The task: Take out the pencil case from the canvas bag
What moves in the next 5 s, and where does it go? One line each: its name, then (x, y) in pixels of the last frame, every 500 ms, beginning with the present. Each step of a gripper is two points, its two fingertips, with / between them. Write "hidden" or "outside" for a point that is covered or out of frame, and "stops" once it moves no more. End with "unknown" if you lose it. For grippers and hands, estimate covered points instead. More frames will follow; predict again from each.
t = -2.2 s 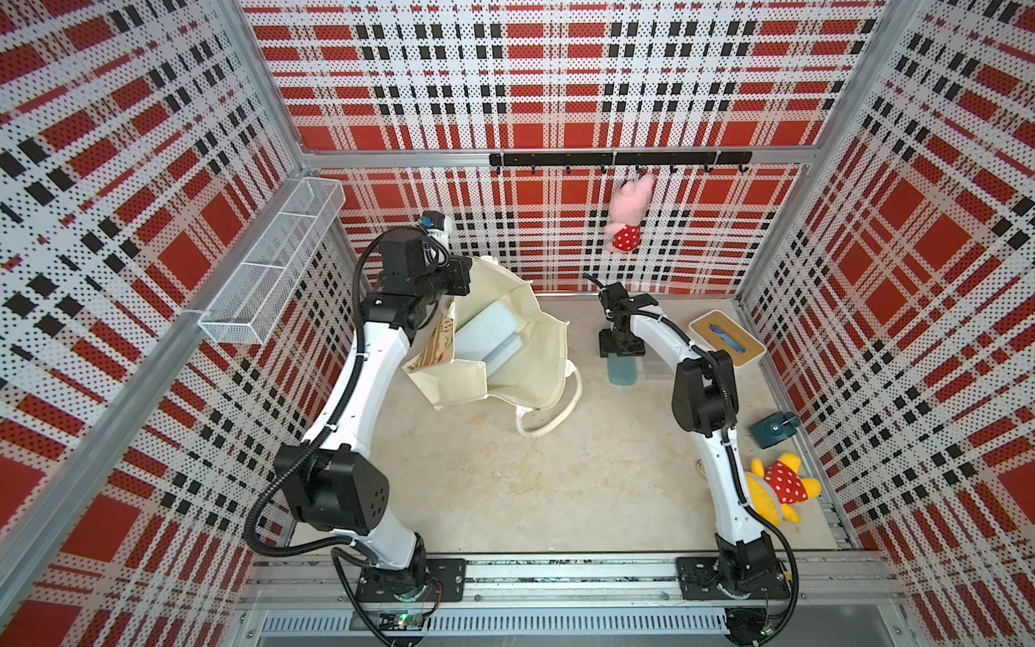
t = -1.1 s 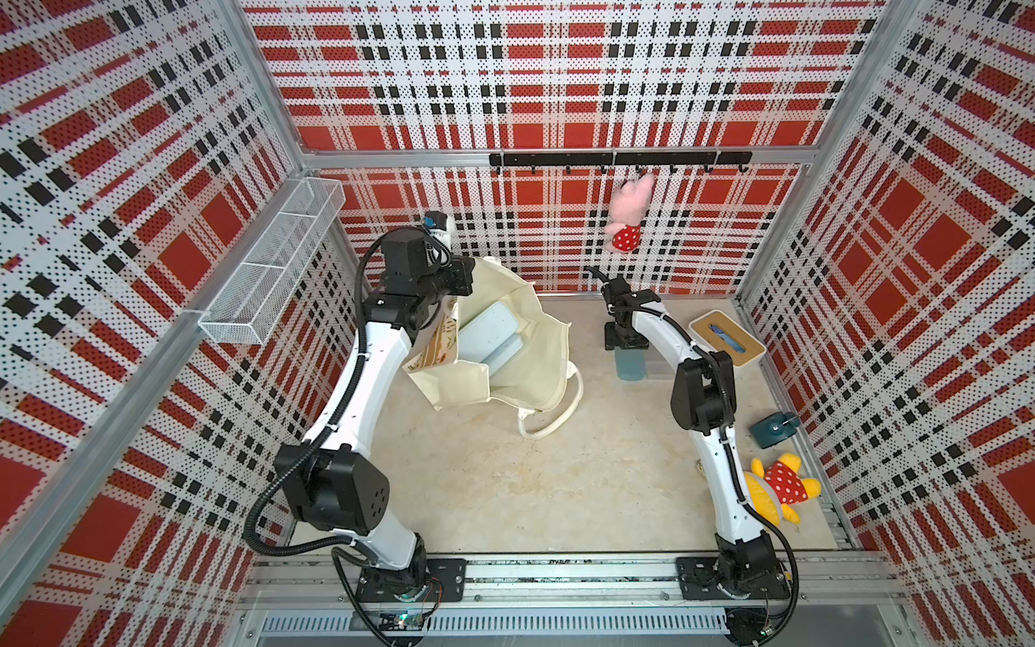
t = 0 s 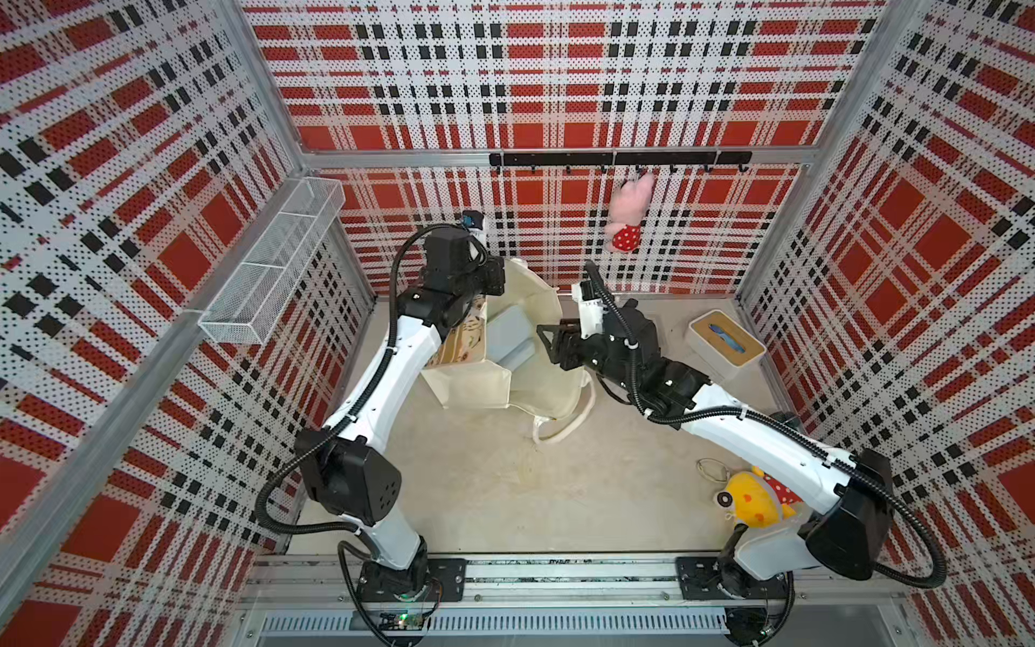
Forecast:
cream canvas tote bag: (508, 345) (509, 346) (516, 354) (521, 356) (524, 353) stops
light blue pencil case: (505, 333) (509, 335) (512, 340) (517, 339) (521, 336) (523, 333) (525, 331) (522, 332) (520, 335) (535, 347) (547, 348)
robot's left gripper: (501, 263)/(502, 263) (507, 264)/(508, 264) (514, 268)/(515, 268) (518, 273)/(519, 273) (520, 272)/(521, 273) (523, 272)/(524, 273) (524, 273)/(525, 274) (521, 272)/(522, 273) (517, 268)/(517, 268) (516, 268)/(517, 268) (505, 265)/(506, 265)
robot's right gripper: (539, 329)/(561, 324) (516, 357)/(533, 351) (519, 364)/(537, 362) (525, 355)/(542, 363) (529, 358)/(544, 370) (527, 349)/(541, 363) (526, 347)/(537, 360) (525, 344)/(532, 353) (537, 344)/(545, 351) (537, 340)/(548, 343) (548, 331)/(560, 333)

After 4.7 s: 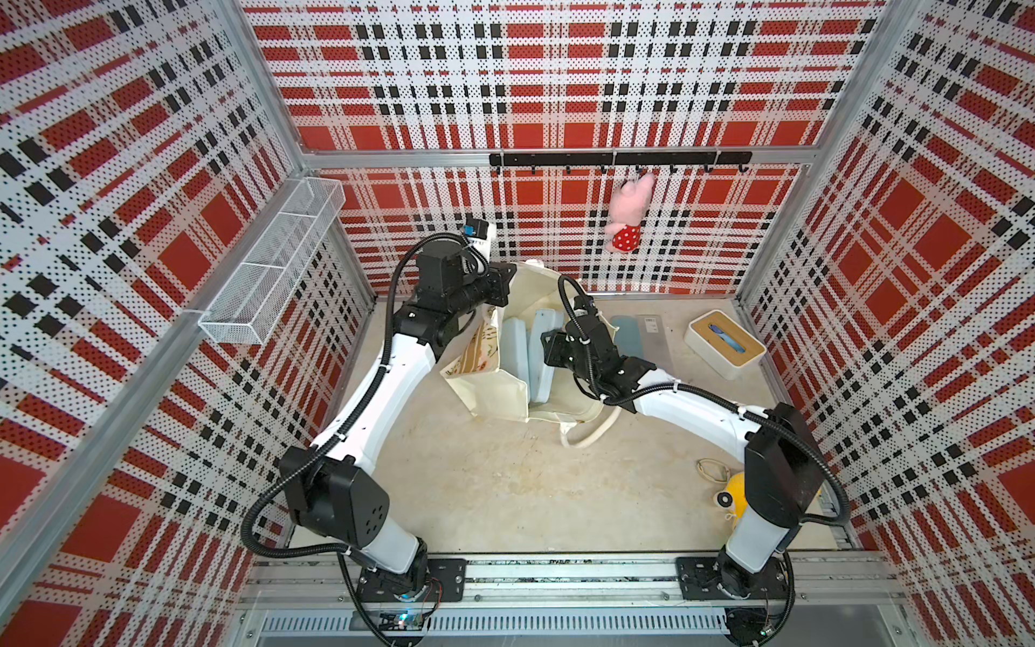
cream canvas tote bag: (530, 348) (526, 345) (524, 344) (523, 342) (517, 340) (498, 332) (492, 330) (492, 332) stops
light blue pencil case: (545, 356) (548, 343) (562, 328) (602, 323) (653, 340) (666, 382) (671, 396) (673, 406) (674, 413) stops
light blue pencil case: (522, 356) (521, 354) (523, 352) (527, 351) (524, 351) (503, 341) (495, 340) (496, 343) (497, 346) stops
mint green pencil case: (511, 343) (510, 343) (509, 342) (509, 339) (505, 338) (484, 328) (475, 330) (475, 333) (476, 336) stops
robot's left gripper: (513, 267)/(514, 267) (503, 265)/(504, 265) (502, 264)/(503, 264) (503, 263)/(504, 263) (496, 257)/(497, 257) (481, 247)/(482, 247) (466, 254)/(467, 254) (466, 257)/(467, 257) (469, 258)/(470, 258) (472, 258)/(473, 258) (478, 259)/(480, 259)
robot's right gripper: (543, 337)/(554, 339) (550, 328)/(561, 329) (557, 310)/(568, 310) (604, 306)/(616, 306) (656, 321)/(671, 323) (659, 356)/(673, 357) (662, 373)/(676, 373) (669, 387)/(681, 384) (666, 393)/(678, 389) (647, 400)/(671, 395) (638, 399)/(666, 400)

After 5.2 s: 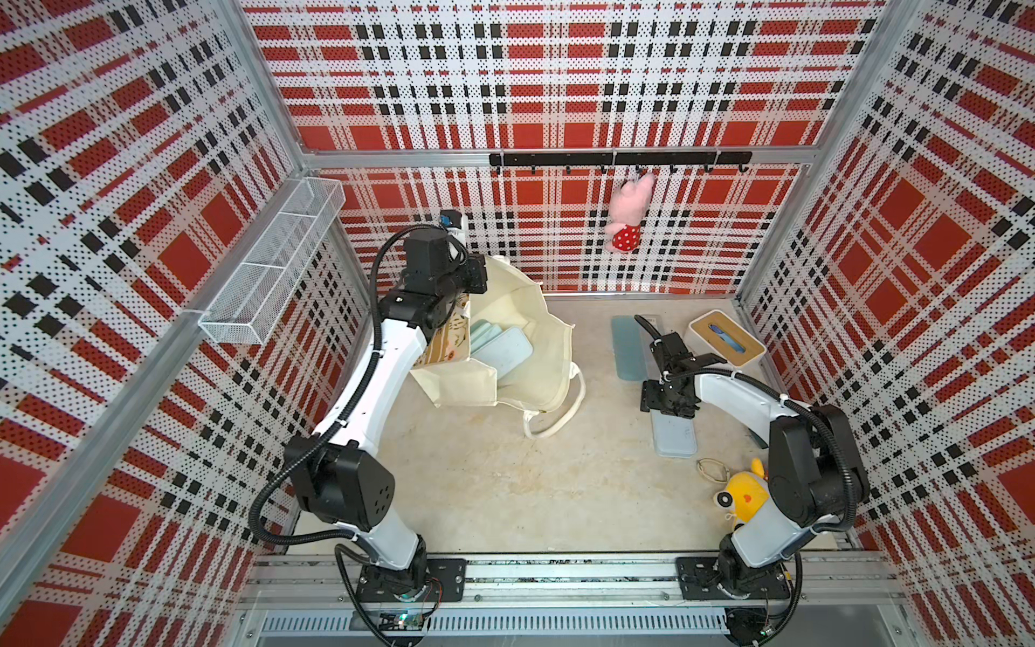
cream canvas tote bag: (496, 341) (496, 341) (496, 341) (496, 341) (498, 341) (498, 343) (503, 343) (509, 344) (515, 344) stops
light blue pencil case: (503, 353) (503, 353) (503, 353) (503, 353) (503, 353) (503, 354) (509, 354) (516, 354) (523, 354) stops
mint green pencil case: (484, 340) (484, 340) (484, 340) (484, 340) (485, 340) (485, 341) (492, 341) (500, 340) (508, 340) stops
robot's left gripper: (483, 260)/(484, 260) (484, 261)/(485, 261) (484, 261)/(485, 261) (483, 261)/(484, 261) (487, 262)/(488, 262) (487, 262)/(488, 262) (500, 263)/(502, 264) (513, 261)/(514, 261) (516, 261)/(517, 261) (517, 262)/(518, 262) (524, 263)/(525, 264)
robot's right gripper: (644, 406)/(673, 411) (644, 407)/(670, 411) (649, 399)/(668, 400) (642, 393)/(660, 394) (670, 388)/(693, 399) (665, 387)/(684, 396) (636, 345)/(655, 352) (568, 330)/(585, 329) (520, 348)/(538, 342) (539, 351)/(561, 347) (532, 360)/(555, 351)

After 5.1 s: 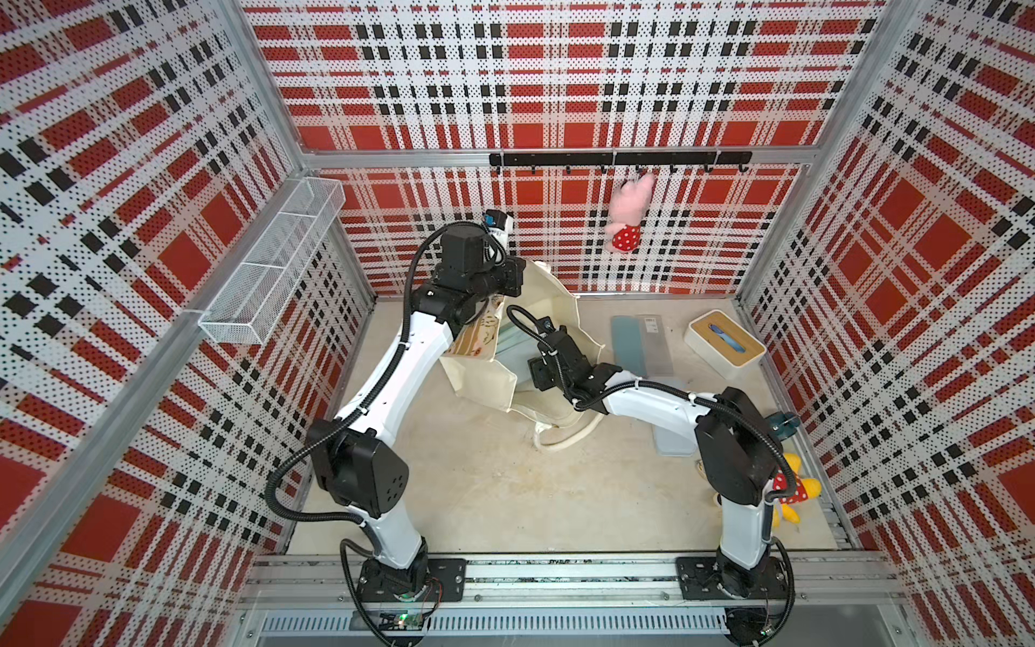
cream canvas tote bag: (521, 349) (526, 352) (534, 351) (539, 352) (543, 353) (550, 347) (551, 345) (549, 337) (537, 328) (509, 321) (472, 325)
light blue pencil case: (526, 359) (529, 359) (533, 358) (536, 359) (540, 360) (544, 357) (546, 344) (556, 328) (570, 318) (589, 316) (605, 337)
robot's left gripper: (525, 264)/(526, 264) (529, 267)/(530, 267) (537, 269)/(537, 269) (545, 274)/(546, 275) (549, 275)/(550, 275) (542, 268)/(542, 268) (539, 266)/(541, 266) (530, 262)/(531, 262) (517, 259)/(518, 259) (464, 250)/(465, 250) (433, 253)/(434, 253)
robot's right gripper: (531, 364)/(554, 355) (528, 349)/(563, 355) (538, 342)/(558, 370) (540, 336)/(554, 367) (540, 336)/(553, 365) (548, 332)/(564, 358) (539, 321)/(565, 339) (543, 311)/(576, 320) (544, 302)/(578, 301) (570, 295)/(609, 287) (589, 316)/(632, 313)

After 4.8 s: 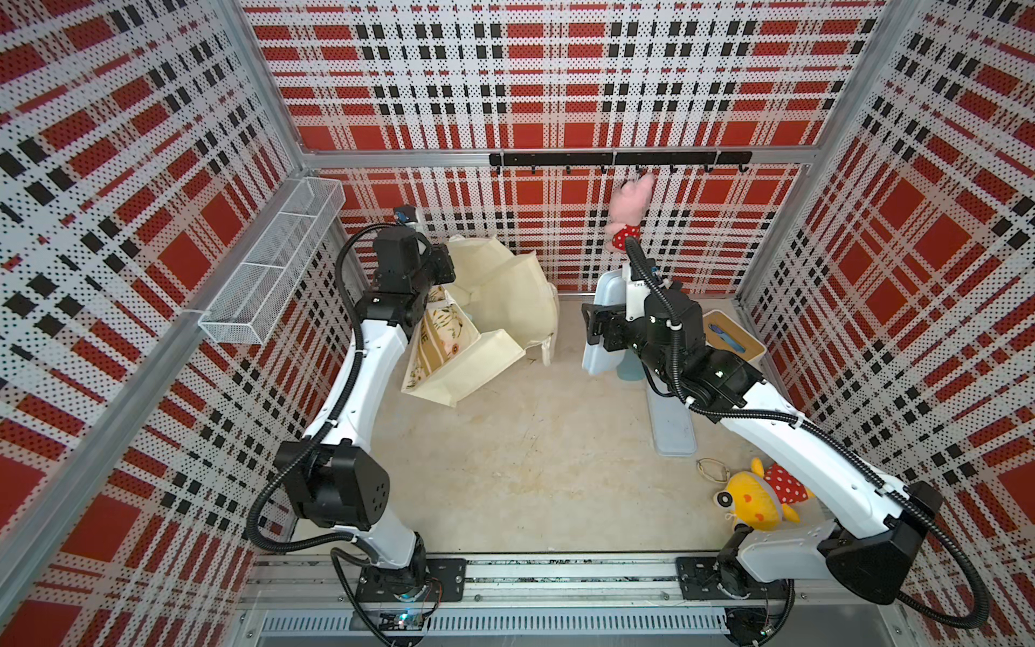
cream canvas tote bag: (479, 317) (461, 336) (466, 335) (466, 335) (466, 335) (466, 335) (466, 335) (466, 335) (469, 336) (486, 342) (508, 351)
light blue pencil case: (605, 322) (605, 359) (602, 388) (598, 404) (598, 409) (608, 412) (617, 415) (625, 416) stops
mint green pencil case: hidden (443, 340) (448, 338) (448, 338) (448, 338) (449, 338) (449, 338) (450, 338) (452, 338) (469, 340) (497, 343)
robot's left gripper: (440, 251)/(441, 251) (434, 258)/(435, 258) (433, 258)/(434, 257) (433, 258)/(434, 258) (434, 258)/(435, 258) (434, 258)/(435, 258) (435, 259)/(436, 258) (437, 259)/(438, 258) (437, 259)/(438, 258) (471, 260)/(473, 260) (507, 265)/(508, 265)
robot's right gripper: (585, 307)/(628, 301) (581, 348)/(621, 344) (578, 376)/(615, 371) (577, 394)/(612, 388) (575, 397)/(612, 391) (581, 413)/(618, 408) (592, 413)/(628, 410) (609, 412)/(645, 412) (612, 410)/(651, 409) (612, 364)/(648, 372) (558, 344)/(582, 338)

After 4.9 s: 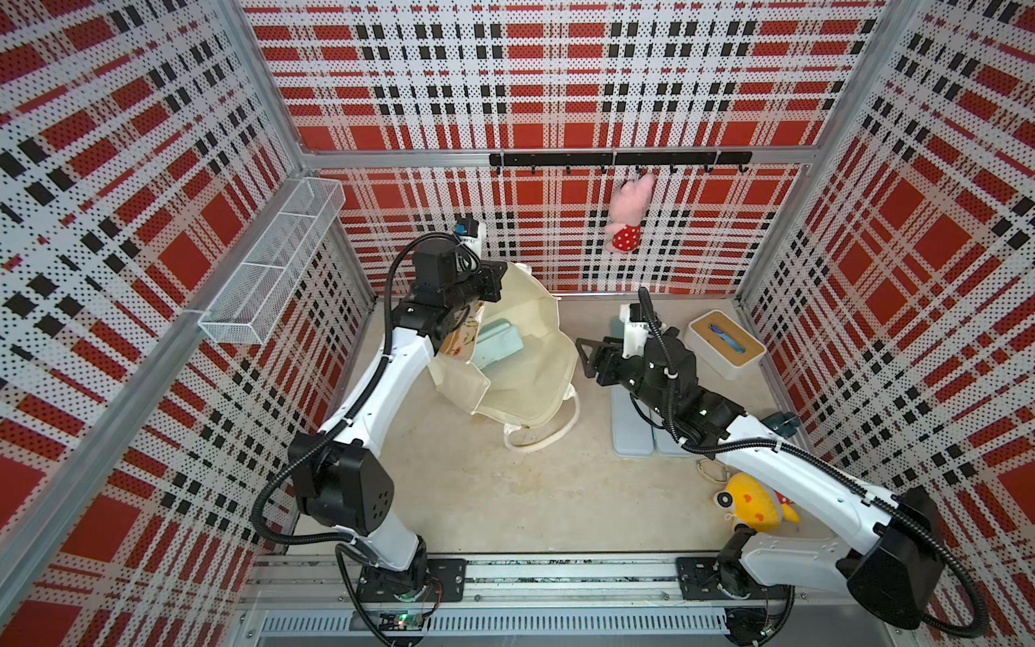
cream canvas tote bag: (506, 351) (516, 351) (521, 354) (530, 366) (540, 367) (546, 366) (550, 362) (551, 356) (553, 354) (548, 353) (540, 354)
mint green pencil case: (495, 343) (506, 341) (506, 343) (514, 351) (522, 349) (529, 348) (534, 345) (535, 341) (534, 350) (526, 353) (516, 367)
robot's left gripper: (504, 265)/(505, 266) (517, 264)/(518, 265) (521, 268)/(522, 268) (530, 279)/(531, 280) (538, 281)/(539, 282) (547, 285)/(547, 285) (547, 284)/(548, 285) (536, 275)/(537, 275) (535, 274)/(536, 274) (526, 273)/(527, 273) (517, 270)/(518, 270)
robot's right gripper: (577, 343)/(603, 341) (508, 368)/(527, 359) (506, 378)/(525, 376) (516, 363)/(538, 374) (532, 367)/(550, 379) (536, 362)/(555, 377) (539, 361)/(551, 372) (547, 350)/(558, 358) (551, 346)/(561, 351) (545, 345)/(555, 347) (541, 343)/(550, 343)

